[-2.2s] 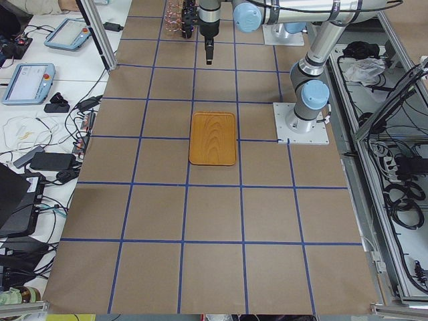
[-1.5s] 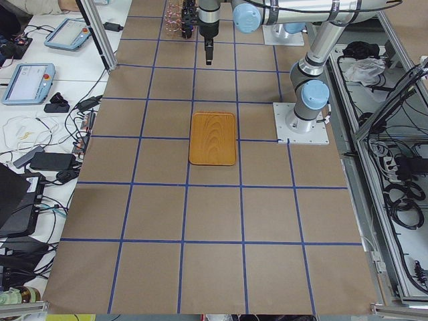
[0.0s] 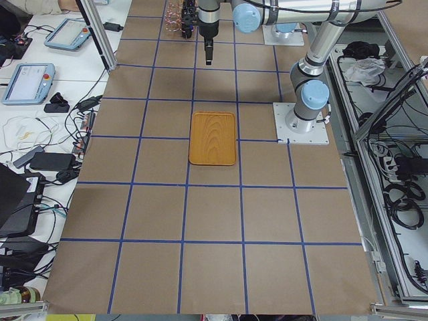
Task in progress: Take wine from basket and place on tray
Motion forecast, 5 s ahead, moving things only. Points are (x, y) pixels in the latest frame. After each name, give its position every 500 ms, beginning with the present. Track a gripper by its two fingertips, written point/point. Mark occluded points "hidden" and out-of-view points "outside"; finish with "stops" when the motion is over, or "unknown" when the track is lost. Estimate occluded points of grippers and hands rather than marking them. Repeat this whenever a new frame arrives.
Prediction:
dark wine bottle: (189, 16) (189, 16) (189, 16) (189, 16) (189, 13) (189, 8) (189, 5) (190, 4) hidden hidden (212, 50)
robot's left gripper: (209, 65)/(208, 51) (209, 65)/(208, 51) (209, 65)/(208, 51) (209, 65)/(208, 51) (208, 65)/(207, 52) (207, 64)/(206, 50) (204, 63)/(204, 49) (203, 62)/(202, 48) (204, 61)/(203, 47) (204, 58)/(204, 44) (206, 55)/(205, 41)
robot's right gripper: outside (186, 0)/outside (184, 1)/outside (186, 4)/outside (186, 3)/outside (187, 3)/(187, 1) outside outside outside (211, 7)/(212, 4) (212, 41)/(214, 38)

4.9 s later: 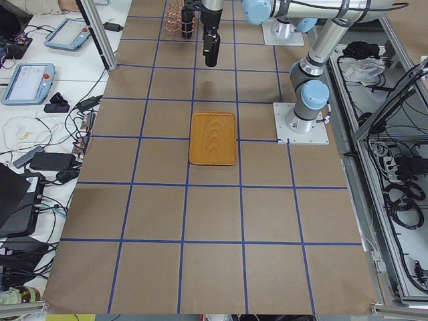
dark wine bottle: (212, 46) (212, 60) (211, 66) stops
robot's left gripper: (205, 56)/(205, 42) (207, 53)/(206, 39) (211, 52)/(210, 38) (212, 55)/(211, 41) (212, 56)/(211, 42) (212, 56)/(211, 42) (210, 55)/(209, 41) (209, 43)/(212, 30) (207, 47)/(211, 35) (211, 55)/(214, 44) (211, 57)/(213, 49)
robot's right gripper: (212, 35)/(214, 32) (211, 53)/(214, 50) (210, 59)/(213, 55) (202, 51)/(208, 43) (194, 14)/(194, 5) outside stops

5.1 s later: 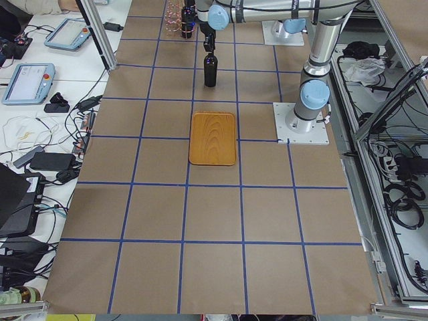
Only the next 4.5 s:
dark wine bottle: (211, 67) (204, 71) (198, 75) (194, 84) (200, 111) (207, 119) (212, 121) (216, 123) stops
robot's left gripper: (211, 56)/(213, 50) (212, 55)/(213, 51) (205, 51)/(206, 47) (195, 72)/(197, 67) (202, 100)/(203, 94) (208, 108)/(209, 102) (211, 110)/(211, 104) (211, 109)/(212, 98) (206, 85)/(207, 71) (205, 65)/(206, 51)

